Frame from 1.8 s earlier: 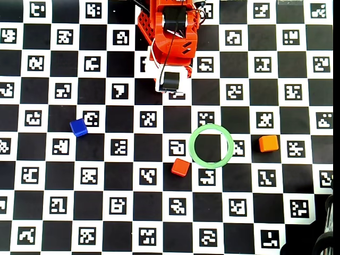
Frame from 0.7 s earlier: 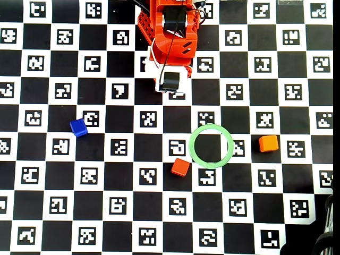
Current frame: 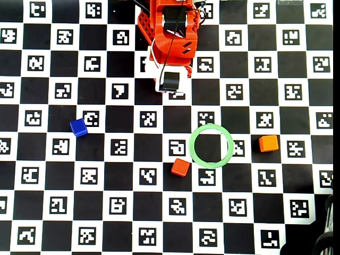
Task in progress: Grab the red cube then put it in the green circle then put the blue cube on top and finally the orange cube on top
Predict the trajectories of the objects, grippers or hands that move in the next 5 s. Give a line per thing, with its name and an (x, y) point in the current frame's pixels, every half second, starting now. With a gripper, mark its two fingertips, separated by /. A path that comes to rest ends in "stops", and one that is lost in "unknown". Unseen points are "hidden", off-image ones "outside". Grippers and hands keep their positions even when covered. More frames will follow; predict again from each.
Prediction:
red robot gripper: (175, 71)/(171, 71) (175, 71)/(171, 71) (175, 71)/(171, 71) (177, 71)/(174, 71) (179, 76)/(175, 75) (181, 86)/(178, 83) (189, 127)/(188, 105) (192, 170)/(193, 134) (189, 187)/(191, 148) (184, 198)/(187, 159) (181, 196)/(184, 160)

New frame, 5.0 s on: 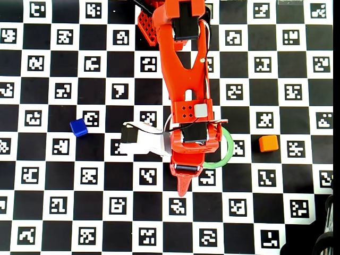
red robot gripper: (181, 196)/(184, 160) (181, 196)/(183, 160) (178, 197)/(181, 161) (177, 196)/(181, 161) (175, 195)/(181, 161) (171, 196)/(181, 161) (170, 196)/(182, 161) (172, 193)/(183, 161) (178, 174)/(183, 161) (178, 174)/(183, 161) (174, 172)/(177, 159)

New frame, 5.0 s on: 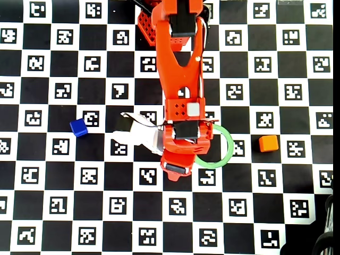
red robot gripper: (174, 172)/(177, 159) (175, 155)/(177, 141) (195, 145)/(195, 131) (215, 137)/(214, 123) (225, 142)/(225, 128) (227, 149)/(227, 136) (224, 150)/(224, 136) (220, 151)/(220, 137) (216, 152)/(216, 138) (212, 152)/(212, 138) (216, 150)/(216, 136)

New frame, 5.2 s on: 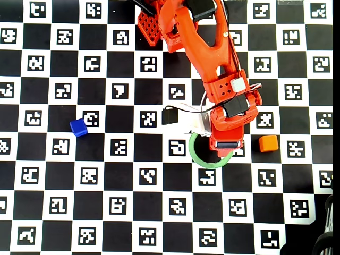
red robot gripper: (219, 149)/(219, 135) (217, 149)/(217, 136) (214, 150)/(215, 137) (212, 150)/(213, 137) (211, 151)/(212, 137) (211, 151)/(212, 137) (211, 158)/(212, 137) (212, 164)/(213, 137) (212, 171)/(214, 137) (203, 168)/(205, 132) (166, 160)/(168, 126)

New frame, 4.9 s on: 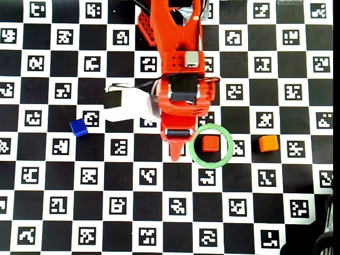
red robot gripper: (175, 161)/(177, 127) (129, 154)/(131, 119) (101, 153)/(103, 118) (73, 151)/(75, 117) (75, 152)/(74, 118) (77, 155)/(76, 120) (78, 156)/(77, 121) (78, 156)/(77, 121) (81, 157)/(79, 122) (85, 157)/(78, 121) (88, 156)/(78, 121)

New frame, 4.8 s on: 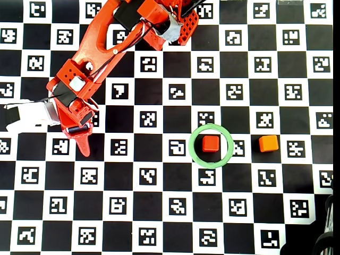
red robot gripper: (87, 156)/(78, 121) (88, 157)/(78, 121) (87, 151)/(78, 121) (83, 139)/(78, 121) (83, 132)/(79, 119) (86, 129)/(82, 116) (103, 140)/(101, 126) (134, 147)/(133, 133) (173, 152)/(173, 138) (192, 153)/(193, 139) (207, 153)/(208, 139)

